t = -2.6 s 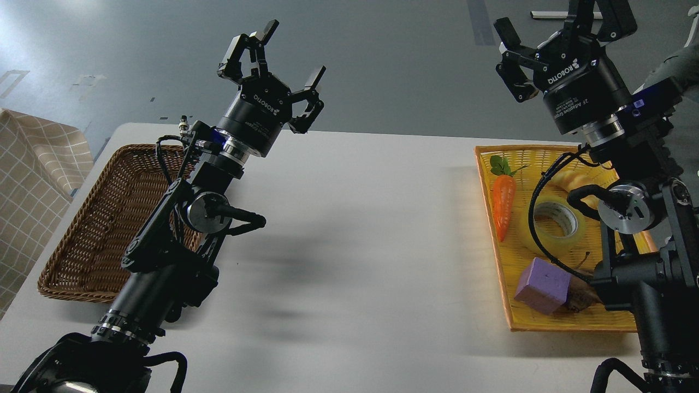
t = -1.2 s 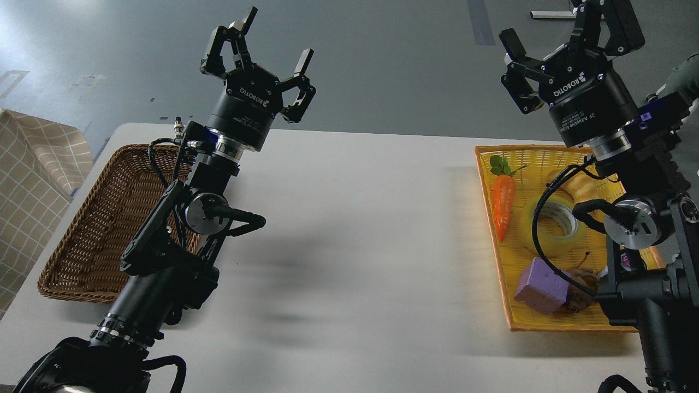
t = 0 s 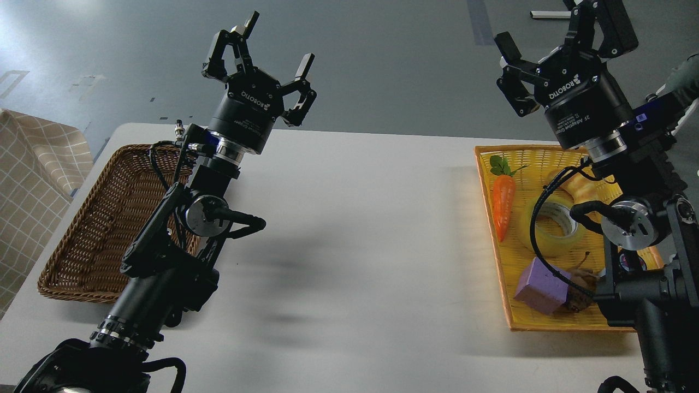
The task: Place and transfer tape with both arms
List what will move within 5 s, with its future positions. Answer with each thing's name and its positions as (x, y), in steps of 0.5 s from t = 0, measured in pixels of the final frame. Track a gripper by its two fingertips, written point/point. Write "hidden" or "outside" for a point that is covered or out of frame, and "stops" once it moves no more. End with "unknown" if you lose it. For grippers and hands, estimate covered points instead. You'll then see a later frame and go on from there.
robot's left gripper: (254, 15)/(305, 52) (253, 18)/(304, 55) (249, 12)/(302, 49) (249, 9)/(303, 47) (250, 14)/(303, 51) (249, 16)/(302, 53) (249, 21)/(301, 58) (245, 22)/(297, 59) stops
robot's right gripper: outside/(505, 29) (536, 4)/(506, 55) outside/(659, 5) outside/(689, 31) (627, 95)/(678, 101) (613, 151)/(658, 163) (602, 192)/(645, 203) (575, 202)/(616, 209) (558, 207)/(594, 211) (553, 216)/(586, 221) (561, 220)/(580, 224)

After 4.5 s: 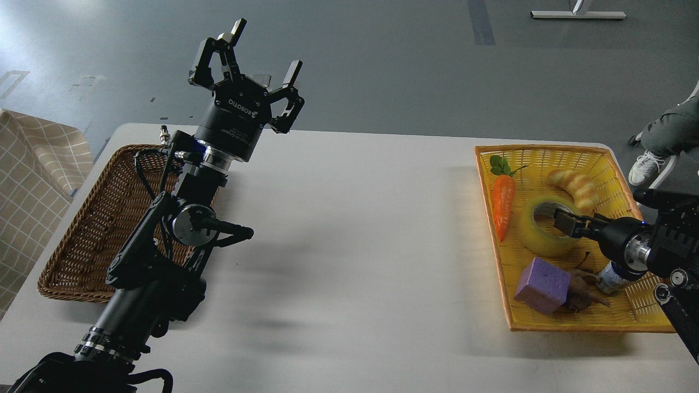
yellow tape roll: (550, 225) (552, 226) (555, 224) (558, 185) (554, 126) (453, 125) (360, 164) (371, 200) (375, 216) (380, 222) (381, 222)
robot's left gripper: (240, 22)/(293, 59) (239, 22)/(292, 60) (240, 22)/(292, 60) (241, 24)/(293, 61) (244, 26)/(295, 63) (243, 25)/(295, 63) (234, 29)/(286, 66) (230, 25)/(283, 62) (224, 24)/(278, 61) stops
robot's right gripper: (555, 214)/(588, 219) (560, 220)/(582, 224) (569, 222)/(574, 223) (557, 211)/(561, 211) (574, 128)/(579, 128) (468, 117)/(473, 116) (370, 154)/(374, 153) (385, 193)/(389, 192) (383, 208)/(391, 207) (388, 216)/(402, 213) (382, 183)/(417, 179)

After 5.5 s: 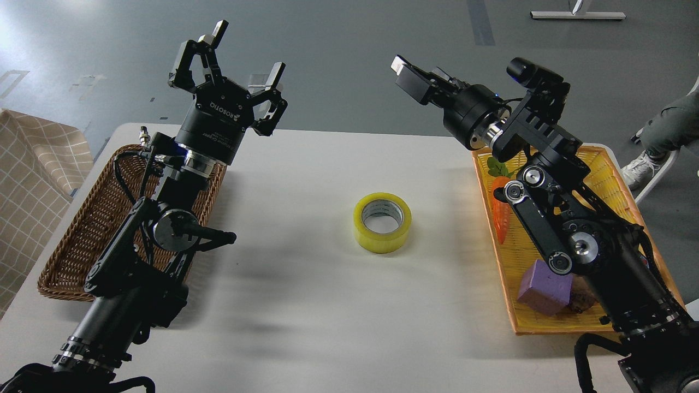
robot's left gripper: (221, 23)/(275, 61) (213, 13)/(270, 54) (232, 26)/(288, 64) (228, 7)/(292, 44) outside/(303, 33) (338, 8)/(352, 53) (365, 103)/(344, 127) (359, 131)/(327, 141) (387, 178)/(349, 169) (376, 192)/(339, 181) (382, 197)/(345, 187)
robot's right gripper: (391, 51)/(426, 65) outside outside outside outside outside outside outside outside outside outside

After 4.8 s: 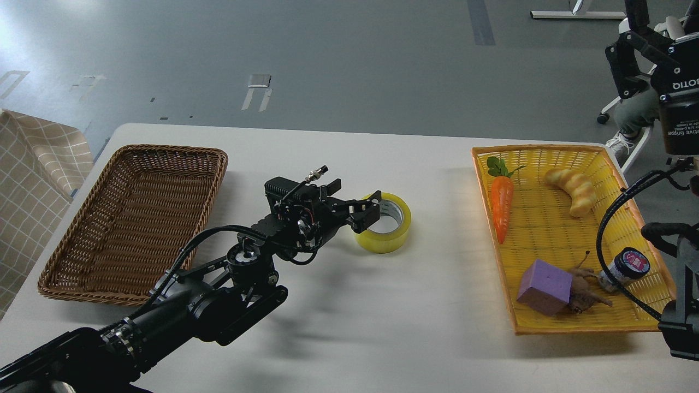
yellow tape roll: (382, 223) (382, 223) (382, 223) (382, 223) (382, 223) (382, 223) (380, 223) (376, 221) (368, 184) (292, 147) (208, 162)
robot's left gripper: (378, 194)/(341, 184) (384, 198)/(347, 187) (386, 213)/(350, 202) (376, 204)/(352, 196) (379, 202)/(353, 192) (384, 210)/(361, 199) (372, 207)/(356, 200) (364, 204)/(361, 203) (365, 175)/(364, 175) (281, 127)/(280, 127) (186, 134)/(185, 133)
robot's right gripper: outside outside outside outside/(648, 8) outside/(646, 17) outside/(644, 22) outside/(652, 27) outside/(654, 32) outside/(651, 39) outside/(650, 40) outside/(645, 47)

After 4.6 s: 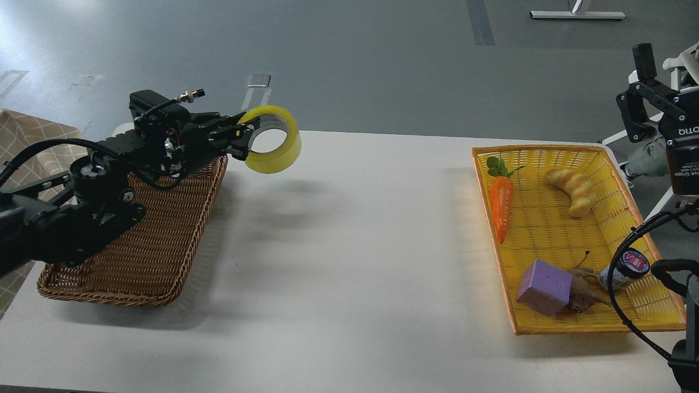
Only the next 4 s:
yellow tape roll: (269, 139) (189, 169) (148, 191) (143, 206) (140, 215) (140, 217) (140, 217) (140, 217) hidden
robot's left gripper: (259, 121)/(258, 120) (170, 148)/(169, 147) (129, 172)/(127, 171) (128, 189)/(125, 187) (135, 203)/(100, 191) (114, 184)/(72, 180) (115, 60)/(93, 82) outside outside/(335, 9)
robot's right gripper: outside/(649, 41) outside/(644, 51) outside/(636, 56) outside/(636, 53) outside/(634, 56) outside/(632, 61) outside/(634, 56) outside/(619, 47) outside/(591, 0)

